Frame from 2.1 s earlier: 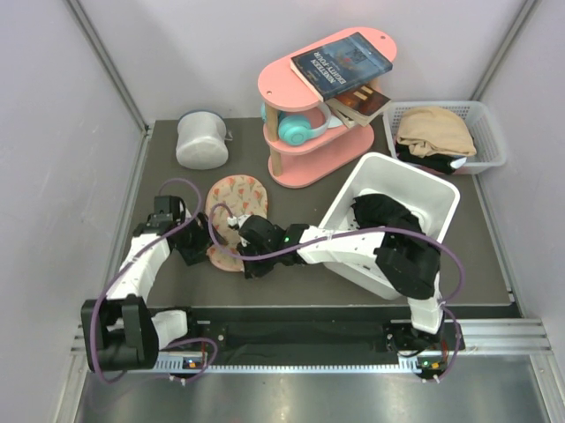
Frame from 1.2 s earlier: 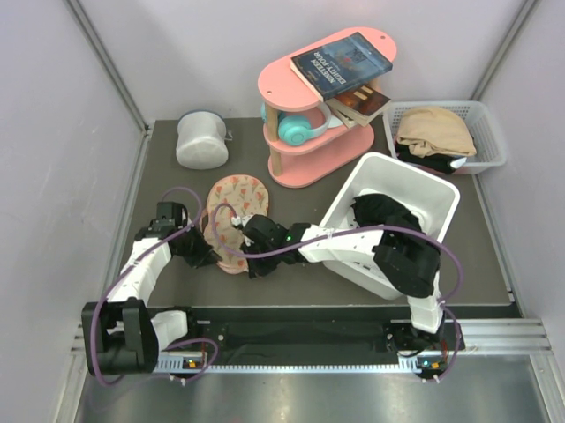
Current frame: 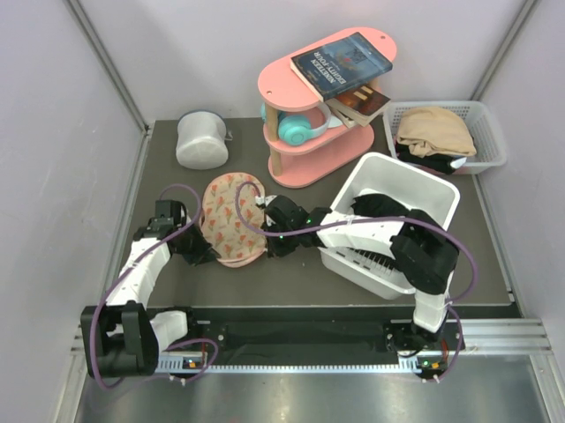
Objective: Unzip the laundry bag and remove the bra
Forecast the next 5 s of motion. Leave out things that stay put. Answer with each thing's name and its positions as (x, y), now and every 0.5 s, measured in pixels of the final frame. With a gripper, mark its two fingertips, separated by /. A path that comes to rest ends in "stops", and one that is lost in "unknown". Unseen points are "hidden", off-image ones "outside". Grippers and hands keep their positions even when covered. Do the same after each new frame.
robot's left gripper: (218, 256)/(218, 256) (218, 255)/(218, 255) (200, 247)/(217, 232) (200, 245)/(213, 234) (208, 242)/(215, 236) (209, 232)/(209, 232) (220, 215)/(220, 215) (213, 226)/(219, 222) (207, 238)/(214, 234) (201, 241)/(209, 238) (207, 238)/(207, 238)
robot's right gripper: (270, 255)/(270, 255) (275, 248)/(275, 248) (274, 251)/(276, 250) (262, 252)/(281, 244) (250, 253)/(270, 246) (246, 255)/(265, 249) (241, 229)/(262, 221) (237, 239)/(257, 230) (233, 245)/(253, 235) (227, 252)/(248, 241) (228, 252)/(248, 241)

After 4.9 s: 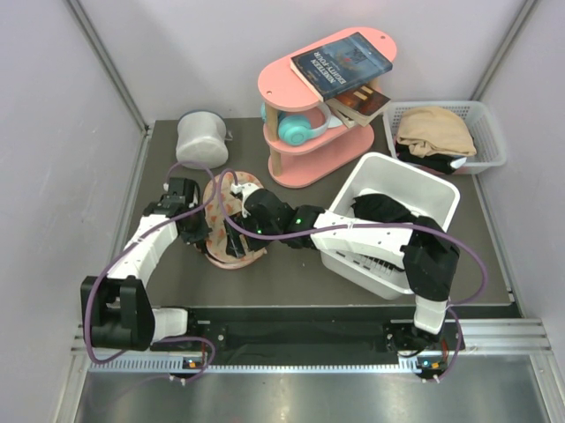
pink floral laundry bag: (234, 221) (235, 220) (235, 220) (235, 221) (246, 219) (255, 216) (257, 217) (265, 223) stops
deep white plastic bin: (389, 226) (389, 226) (389, 226) (389, 226) (391, 226) (394, 227) (398, 229) (401, 230) stops
black garment: (387, 229) (387, 229) (387, 229) (387, 229) (388, 229) (392, 232) (394, 233) (397, 234) stops
robot's left gripper: (207, 238)/(207, 238) (220, 224)/(220, 224) (232, 220)/(232, 220) (226, 215)/(240, 204) (198, 211)/(218, 196) (179, 222)/(203, 206) (176, 225)/(200, 209) (172, 229)/(198, 214) (176, 242)/(201, 226) (191, 254)/(209, 239) (198, 244)/(208, 237)
robot's right gripper: (228, 252)/(248, 241) (221, 255)/(240, 242) (220, 245)/(234, 236) (252, 240)/(252, 240) (296, 217)/(297, 217) (311, 233)/(311, 233) (316, 238)/(316, 238) (311, 254)/(311, 254) (281, 247)/(309, 243) (265, 232)/(292, 227) (265, 232)/(292, 228)

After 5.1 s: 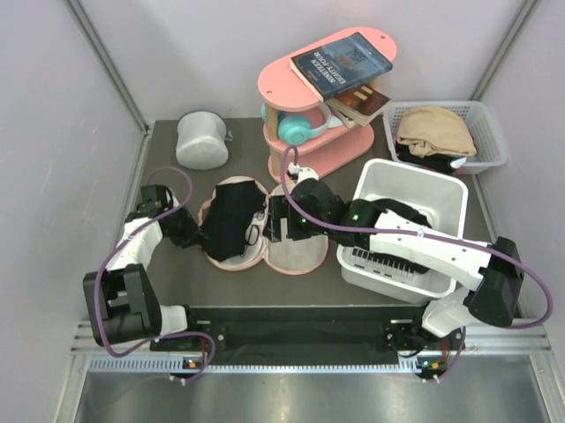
black bra: (231, 220) (235, 213) (242, 218) (255, 216) (262, 220) (339, 156) (393, 164) (398, 221) (398, 233) stops
robot's left gripper: (202, 240)/(206, 237) (214, 221)/(214, 221) (238, 206)/(238, 206) (244, 205)/(244, 205) (245, 212)/(254, 201) (234, 203)/(251, 189) (228, 214)/(253, 206) (246, 221)/(272, 217) (274, 230)/(300, 231) (301, 234)/(320, 236) (319, 231)/(335, 232)
robot's right gripper: (265, 232)/(292, 227) (264, 230)/(290, 225) (236, 244)/(261, 228) (243, 235)/(270, 216) (266, 214)/(266, 214) (341, 156)/(342, 156) (404, 156)/(404, 156) (392, 190)/(424, 196) (399, 190)/(438, 200) (395, 193)/(432, 204) (394, 193)/(430, 205)

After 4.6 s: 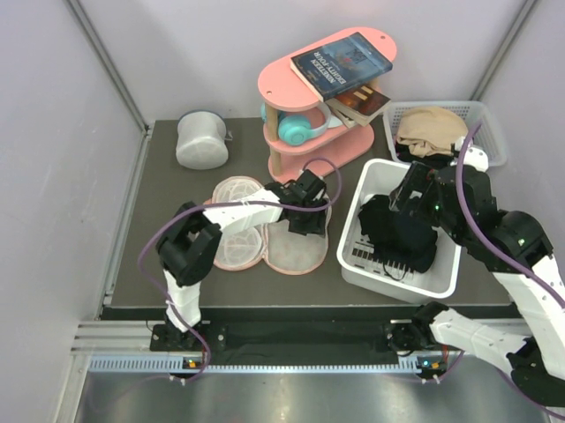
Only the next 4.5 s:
pink floral laundry bag: (267, 226) (267, 226) (267, 226) (264, 228) (255, 228) (246, 224) (242, 226) stops
robot's left gripper: (307, 233)/(324, 235) (321, 230)/(335, 231) (326, 228)/(326, 228) (323, 225)/(323, 225) (277, 211)/(277, 211) (236, 216)/(236, 216) (215, 214)/(215, 214) (195, 206)/(217, 209) (192, 199)/(224, 194) (181, 190)/(213, 179)
robot's right gripper: (394, 193)/(430, 204) (394, 193)/(430, 205) (389, 191)/(426, 202) (383, 187)/(420, 197) (374, 184)/(410, 192) (361, 181)/(396, 187) (358, 181)/(393, 187) (356, 180)/(391, 185) (353, 187)/(387, 189) (355, 186)/(388, 186)

